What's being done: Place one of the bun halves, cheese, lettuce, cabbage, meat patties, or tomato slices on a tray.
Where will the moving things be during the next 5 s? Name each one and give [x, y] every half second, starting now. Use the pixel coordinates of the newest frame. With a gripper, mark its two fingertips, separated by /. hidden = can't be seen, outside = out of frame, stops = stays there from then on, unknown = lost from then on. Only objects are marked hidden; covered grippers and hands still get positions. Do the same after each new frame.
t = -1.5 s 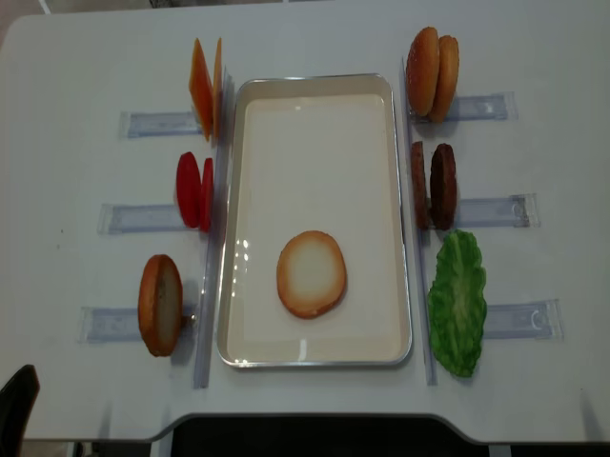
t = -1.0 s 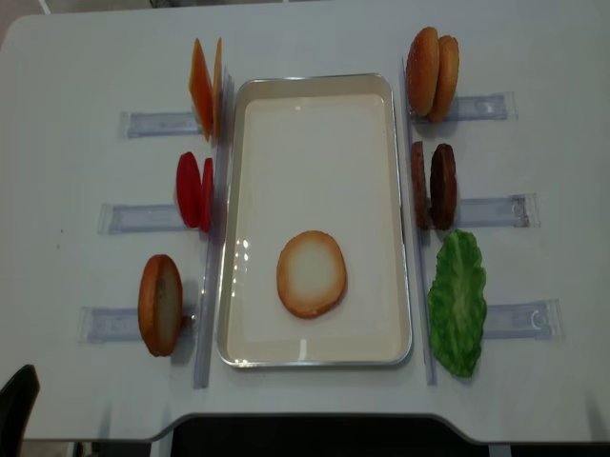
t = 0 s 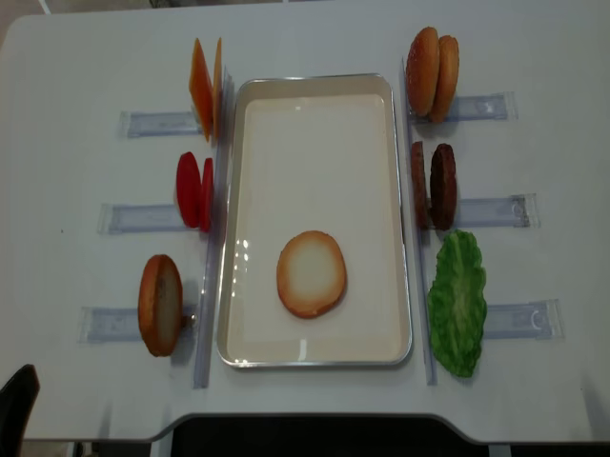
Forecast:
right gripper: outside outside outside outside outside [473, 266]/[536, 270] [458, 268]/[520, 271] [451, 281]/[507, 281] [452, 285]/[501, 286] [456, 286]/[492, 286] [463, 284]/[480, 284]

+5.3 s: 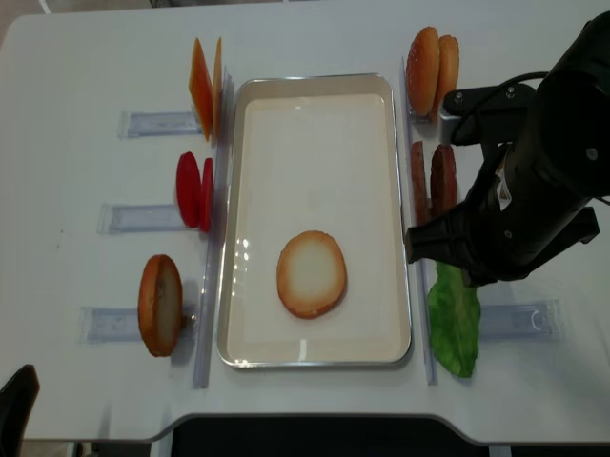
green lettuce leaf: [458, 297] [401, 264] [356, 237] [310, 254] [274, 262] [273, 259] [280, 261] [289, 265] [294, 267] [302, 269] [309, 270]
right gripper: [467, 284]/[474, 283] [415, 251]/[421, 250] [365, 224]/[371, 224] [313, 237]/[319, 237] [280, 245]/[287, 245] [277, 243]/[284, 243] [286, 243]/[293, 243] [301, 244]/[308, 244] [310, 245]/[328, 242] [311, 245]/[350, 242] [318, 239]/[370, 235]

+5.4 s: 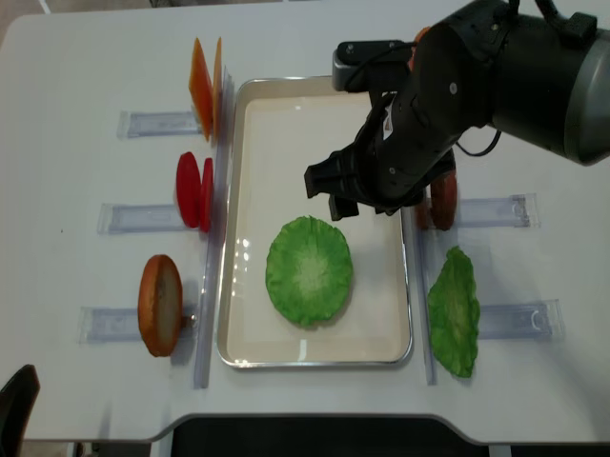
right gripper: [335, 219]/[385, 213] [374, 182]/[426, 172] [440, 138]/[494, 127] [539, 92]/[573, 85] [595, 73]/[608, 69] outside outside outside outside outside outside

